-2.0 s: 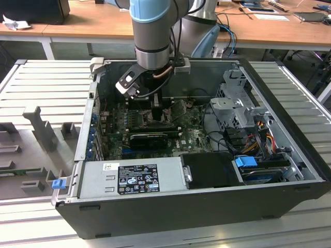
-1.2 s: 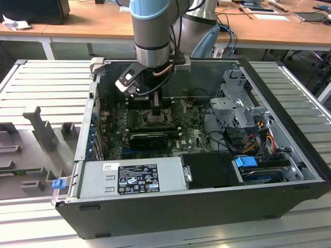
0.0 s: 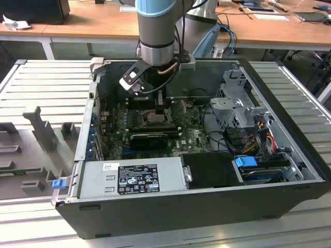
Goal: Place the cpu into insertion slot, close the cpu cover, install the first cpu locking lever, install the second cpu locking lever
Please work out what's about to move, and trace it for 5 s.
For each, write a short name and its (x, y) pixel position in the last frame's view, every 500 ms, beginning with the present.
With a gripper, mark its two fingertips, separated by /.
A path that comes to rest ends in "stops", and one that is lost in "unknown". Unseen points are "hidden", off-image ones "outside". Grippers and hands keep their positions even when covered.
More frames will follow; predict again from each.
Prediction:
gripper: (160, 114)/(160, 114) (160, 113)/(160, 113) (160, 112)/(160, 112) (162, 111)/(162, 110) (164, 109)/(164, 109) (166, 109)/(166, 108) (168, 109)/(168, 108) (169, 108)/(169, 108) (170, 108)/(170, 108) stops

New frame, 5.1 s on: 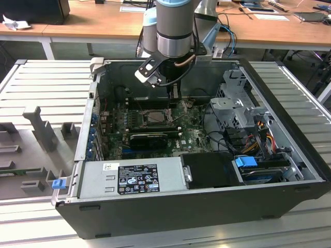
gripper: (172, 108)/(172, 108) (174, 108)/(174, 108) (176, 107)/(176, 107) (177, 105)/(177, 105) (178, 104)/(178, 103) (178, 103)/(178, 103) (181, 102)/(181, 102) (184, 102)/(183, 102) (186, 102)/(186, 102) (189, 102)/(189, 102) (191, 102)/(191, 102)

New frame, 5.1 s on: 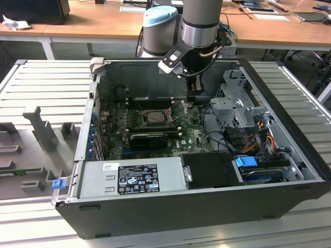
gripper: (191, 102)/(191, 102) (191, 102)/(191, 102) (192, 102)/(192, 102) (192, 102)/(192, 102) (193, 104)/(193, 103) (192, 104)/(192, 104) (192, 105)/(192, 105) (193, 106)/(193, 106) (190, 107)/(190, 107) (187, 107)/(187, 107) (187, 108)/(187, 107)

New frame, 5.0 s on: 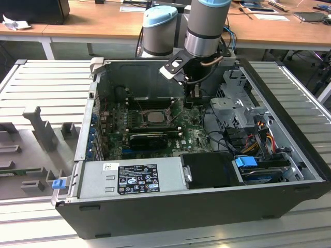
metal CPU socket cover: (176, 109) (175, 109) (174, 109) (173, 108) (172, 108) (169, 108) (166, 110) (162, 111) (159, 114) (157, 116) (156, 116)
gripper: (187, 108)/(187, 107) (186, 108)/(186, 107) (185, 108)/(185, 107) (183, 108)/(183, 107) (181, 108)/(181, 107) (178, 108)/(178, 108) (171, 108)/(171, 108) (169, 110)/(169, 110) (165, 112)/(165, 112) (159, 112)/(159, 112) (156, 112)/(156, 112)

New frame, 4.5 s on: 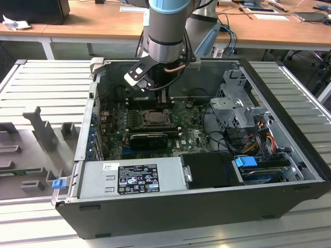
gripper: (159, 112)/(159, 112) (156, 112)/(156, 112) (156, 110)/(156, 110) (156, 107)/(156, 107) (156, 104)/(156, 104) (156, 101)/(156, 101) (157, 96)/(157, 96) (157, 92)/(157, 92) stops

